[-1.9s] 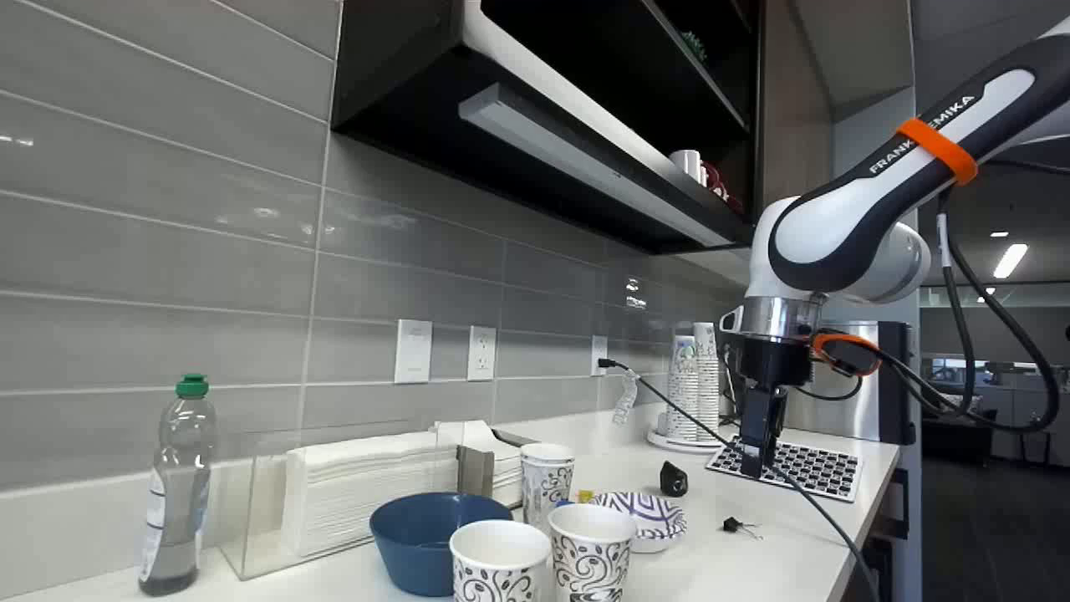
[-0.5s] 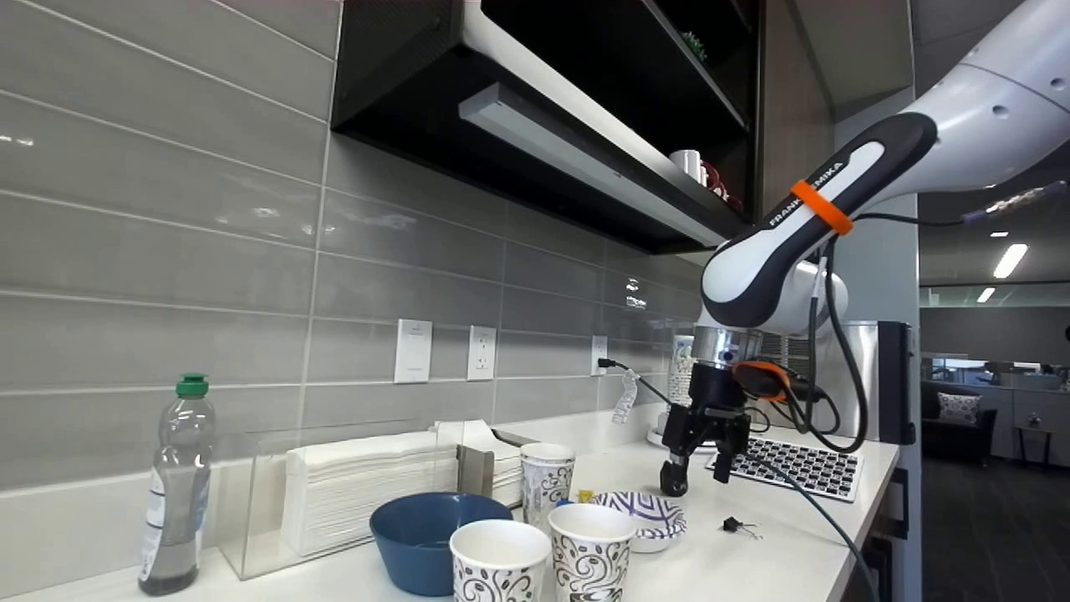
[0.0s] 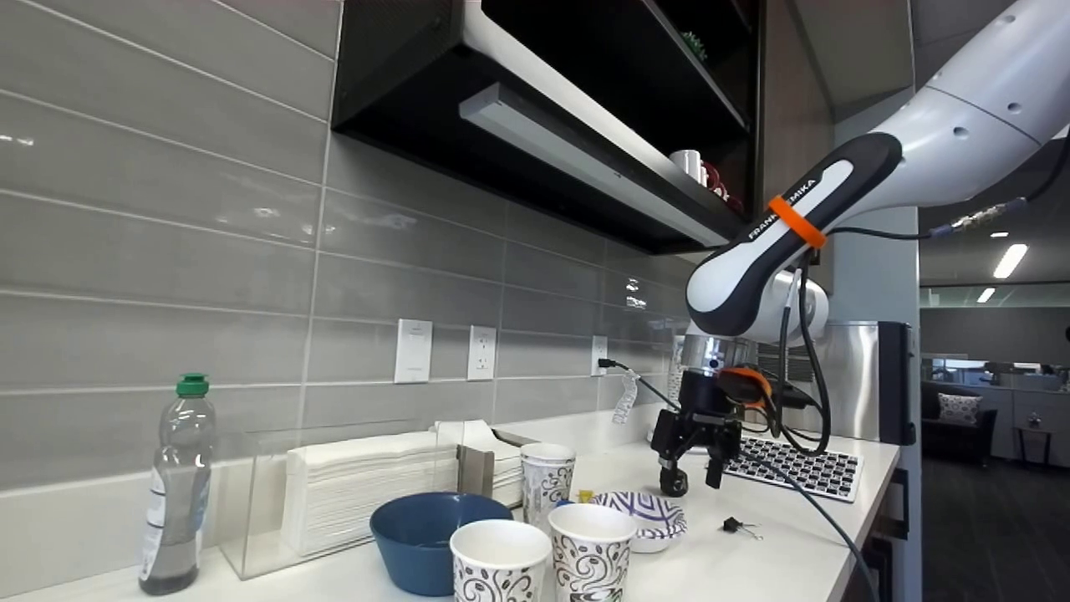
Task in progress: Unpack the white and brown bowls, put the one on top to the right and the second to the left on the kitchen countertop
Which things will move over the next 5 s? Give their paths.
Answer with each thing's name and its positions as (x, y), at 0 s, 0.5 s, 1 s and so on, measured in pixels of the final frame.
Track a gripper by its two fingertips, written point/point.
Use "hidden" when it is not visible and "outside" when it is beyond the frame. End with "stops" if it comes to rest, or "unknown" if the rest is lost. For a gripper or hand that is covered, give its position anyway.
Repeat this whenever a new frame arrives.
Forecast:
gripper: (711, 485)/(668, 485) (722, 496)/(674, 492) (715, 503)/(664, 495) (696, 507)/(656, 501) (685, 512)/(667, 510) (692, 513)/(664, 509) (680, 512)/(679, 512) (681, 512)/(680, 512) (689, 511)/(663, 507) (689, 517)/(651, 512) (674, 519)/(664, 518)

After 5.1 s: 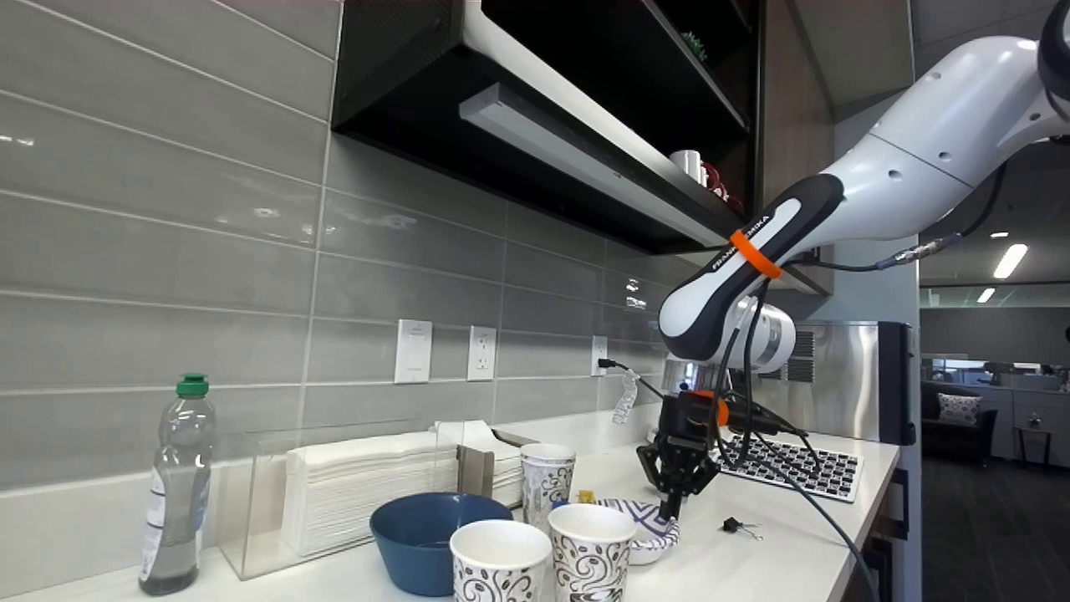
white paper bowl with purple pattern: (629, 528) (630, 524) (622, 505) (624, 474) (675, 470) (740, 496) (756, 515) (756, 526) (757, 538) stops
gripper: (671, 518)/(666, 517) (669, 512)/(668, 512) (661, 488)/(659, 487) (659, 457)/(658, 457) (717, 463)/(716, 462) (786, 489)/(785, 488) (802, 508)/(800, 508) (807, 530)/(798, 522) (812, 500)/(775, 480) (784, 478)/(734, 467) (739, 473)/(693, 468)

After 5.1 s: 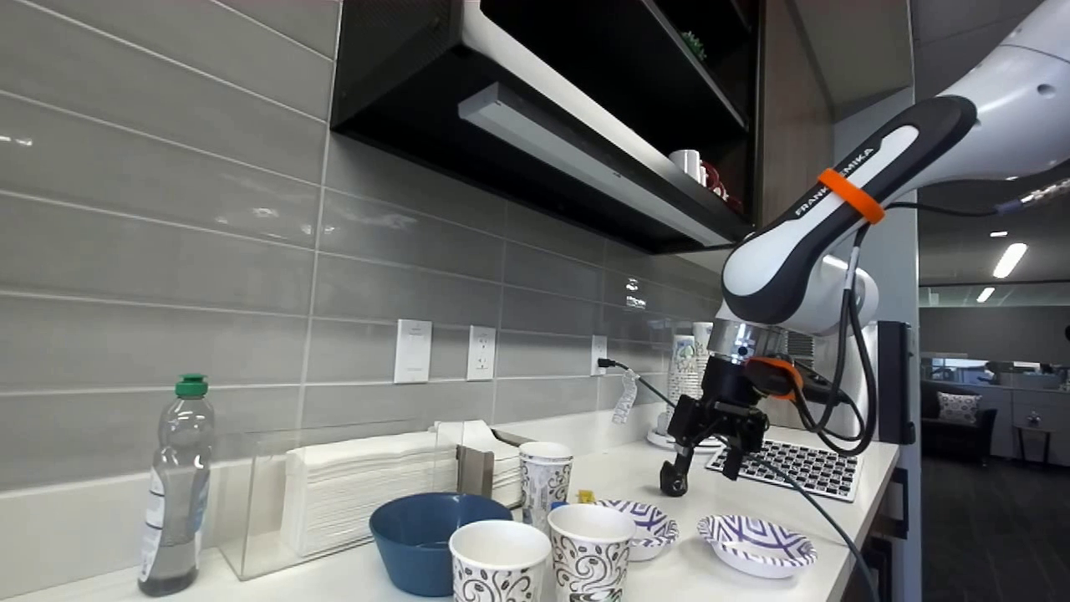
white paper bowl with purple pattern: (629, 530) (629, 530) (629, 530) (629, 530) (628, 534) (625, 536) (621, 527) (615, 511) (614, 494) (629, 470) (654, 448)
gripper: (728, 476)/(683, 472) (714, 485)/(669, 482) (709, 504)/(663, 500) (696, 512)/(650, 509) (675, 526)/(654, 524) (664, 523)/(661, 522) (658, 513)/(656, 513) (652, 493)/(650, 493) (651, 483)/(649, 483) (672, 460)/(671, 460) (696, 444)/(695, 443)

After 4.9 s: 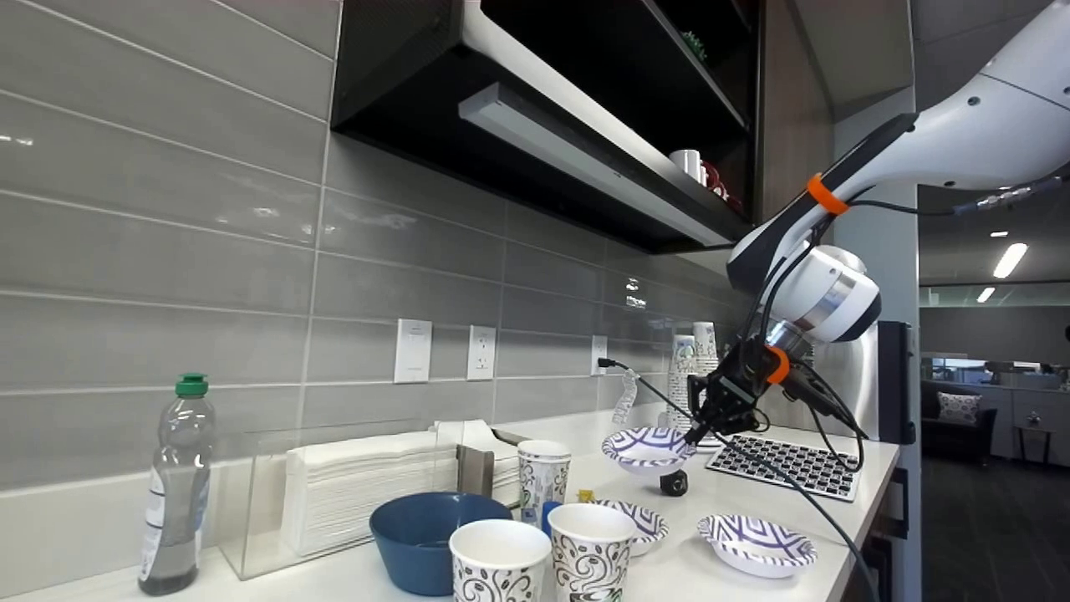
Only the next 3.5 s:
white paper bowl with purple pattern: (649, 450) (662, 457) (669, 480) (674, 502) stops
gripper: (690, 445)/(689, 444) (703, 453)/(702, 453) (709, 483)/(708, 482) (718, 494)/(709, 486) (736, 483)/(703, 458) (754, 484)/(706, 468) (753, 462)/(714, 465) (749, 422)/(713, 426)

